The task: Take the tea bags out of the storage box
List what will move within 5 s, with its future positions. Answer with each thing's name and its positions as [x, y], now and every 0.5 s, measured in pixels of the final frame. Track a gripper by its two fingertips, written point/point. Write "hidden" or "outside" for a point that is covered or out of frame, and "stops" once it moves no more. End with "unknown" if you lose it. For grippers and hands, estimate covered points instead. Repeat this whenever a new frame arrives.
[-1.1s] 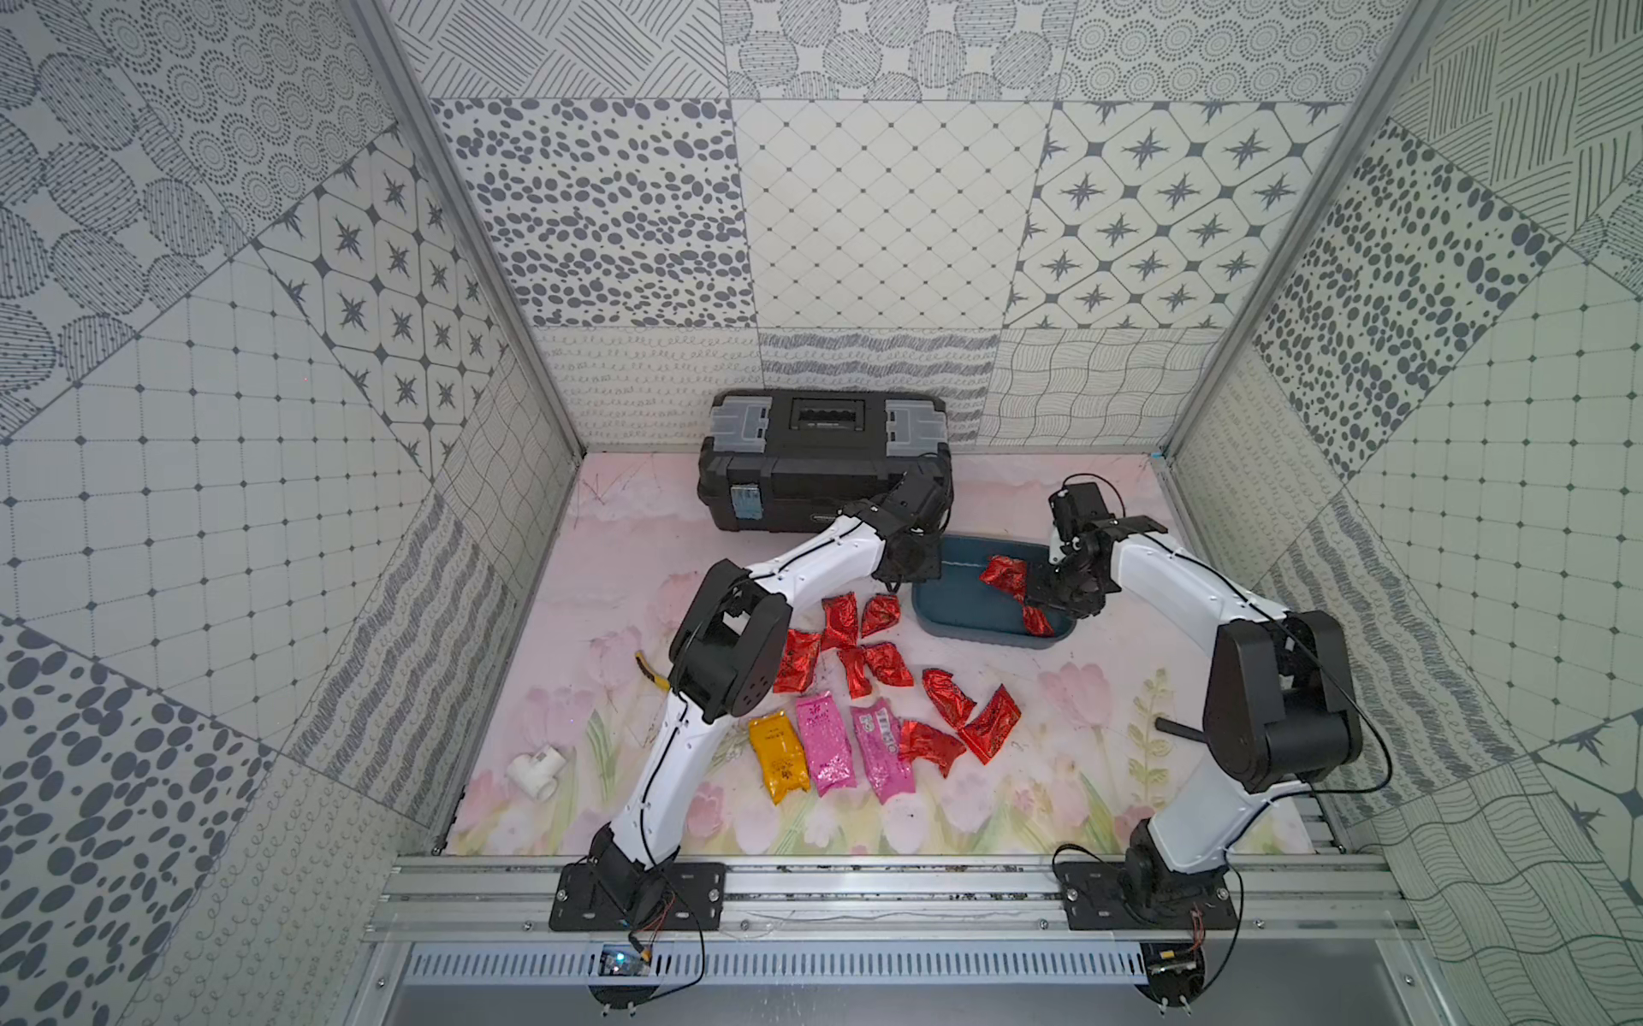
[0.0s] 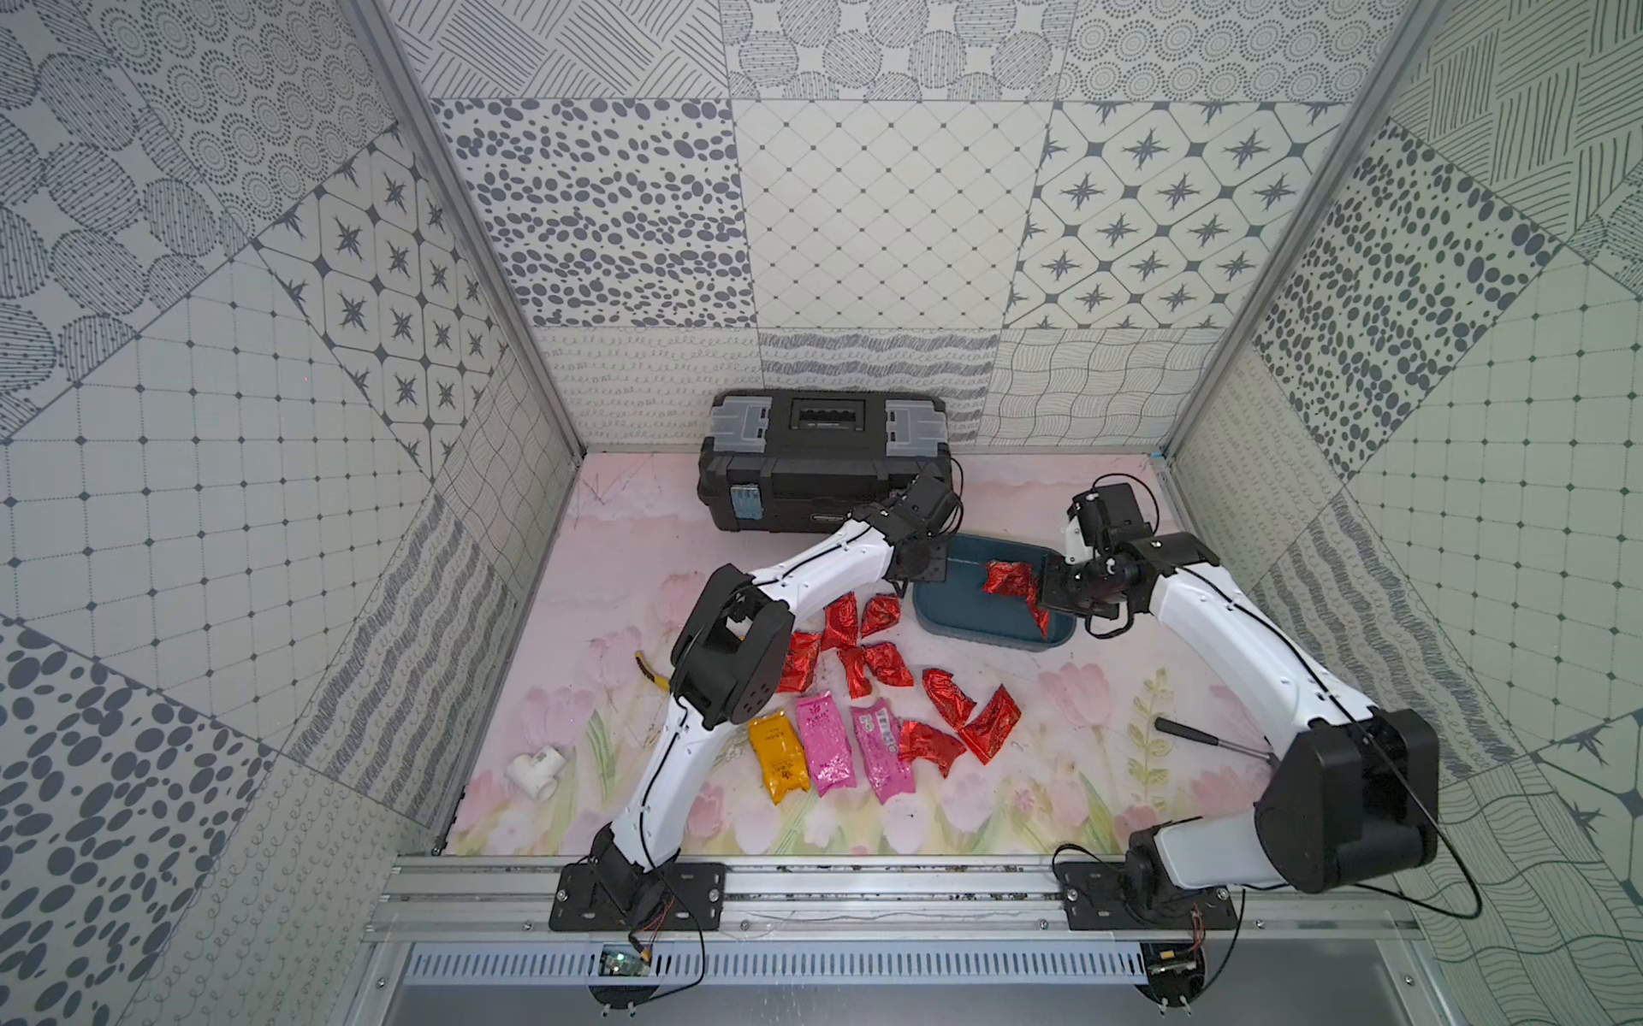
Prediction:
narrow red tea bag: [1037, 605] [1041, 655] [1042, 701] [1042, 728] [1042, 728] [1042, 728] [1042, 728] [1042, 728] hidden hidden [1042, 728]
wide red tea bag: [1006, 577] [1005, 577] [1004, 577] [1002, 579] [1001, 580] [1001, 580] [1021, 589] [993, 714] [988, 799] stops
left gripper: [916, 580]/[929, 575] [915, 581]/[927, 575] [913, 582]/[925, 576] [911, 582]/[924, 577] [911, 582]/[924, 577] [911, 582]/[924, 577] [911, 580]/[924, 575] [891, 571]/[911, 563] [829, 589]/[852, 578] [754, 607]/[777, 592] [707, 625]/[728, 608]
right gripper: [1040, 598]/[1045, 587] [1034, 608]/[1040, 592] [1028, 611]/[1035, 589] [1013, 594]/[1021, 570] [1002, 581]/[1010, 562] [997, 571]/[1007, 562] [1023, 583]/[1031, 573] [994, 707]/[1001, 697] [979, 780]/[996, 775] [1033, 701]/[1054, 684] [1083, 616]/[1096, 588]

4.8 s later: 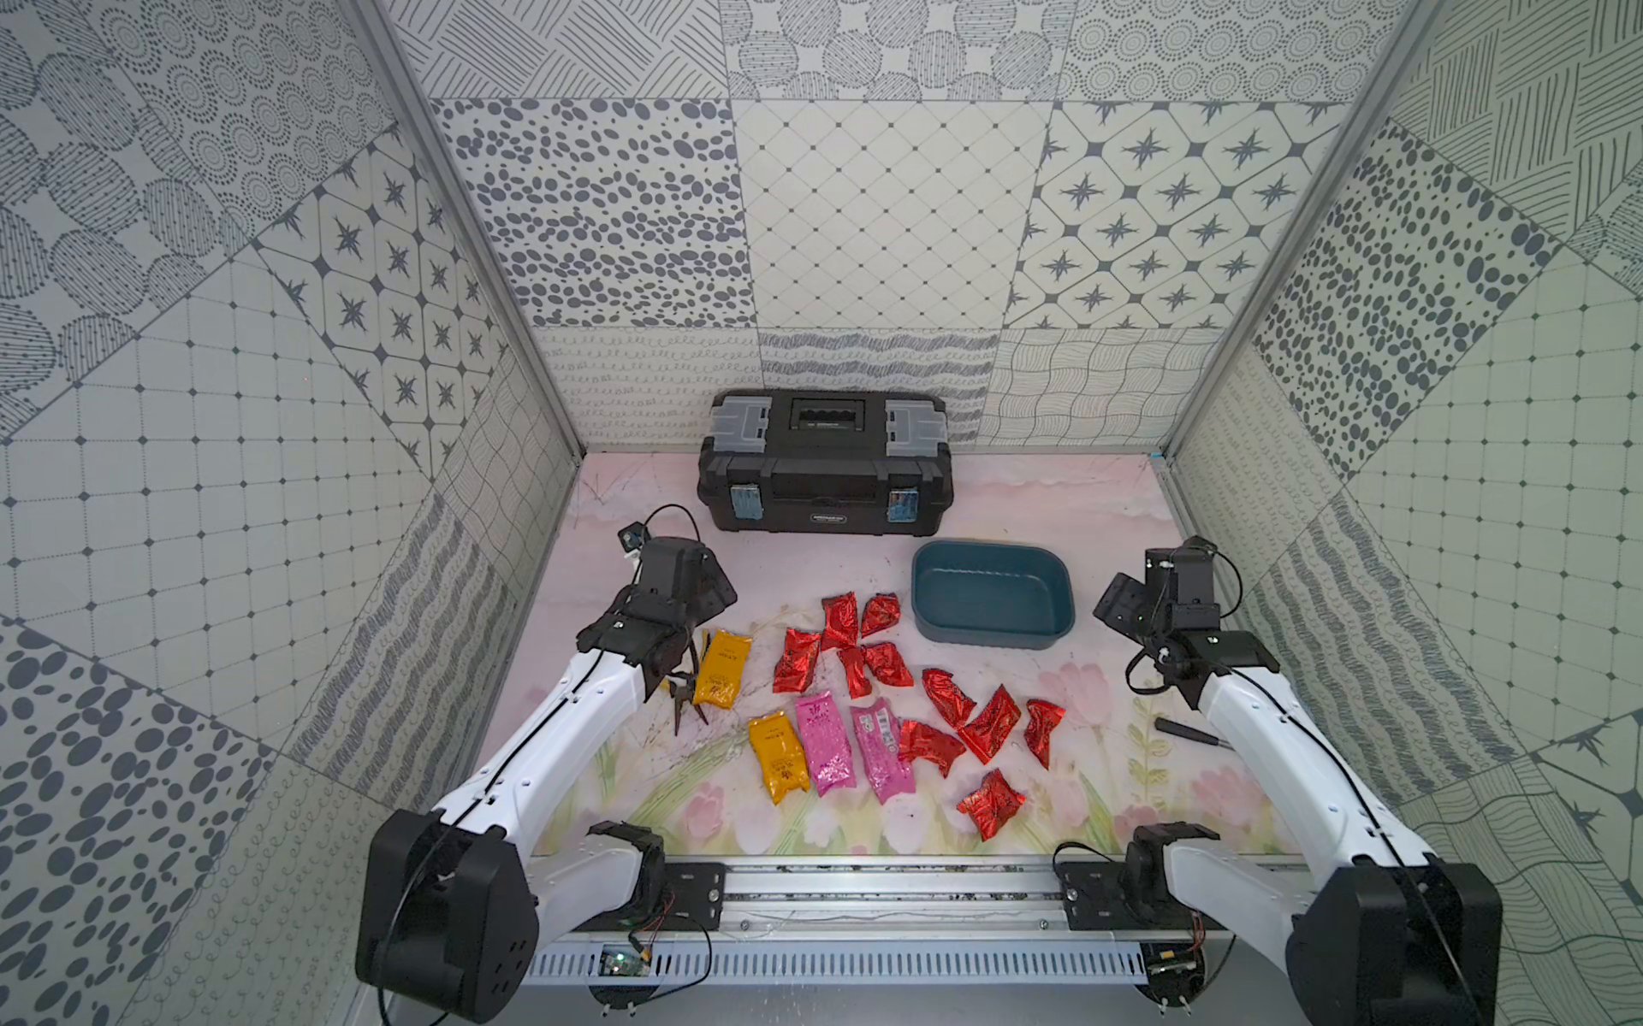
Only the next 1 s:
left gripper: [711, 616]/[734, 598] [702, 636]/[720, 621] [702, 656]/[717, 643]
right gripper: [1096, 613]/[1114, 582] [1067, 619]/[1076, 595] [1047, 621]/[1051, 600]

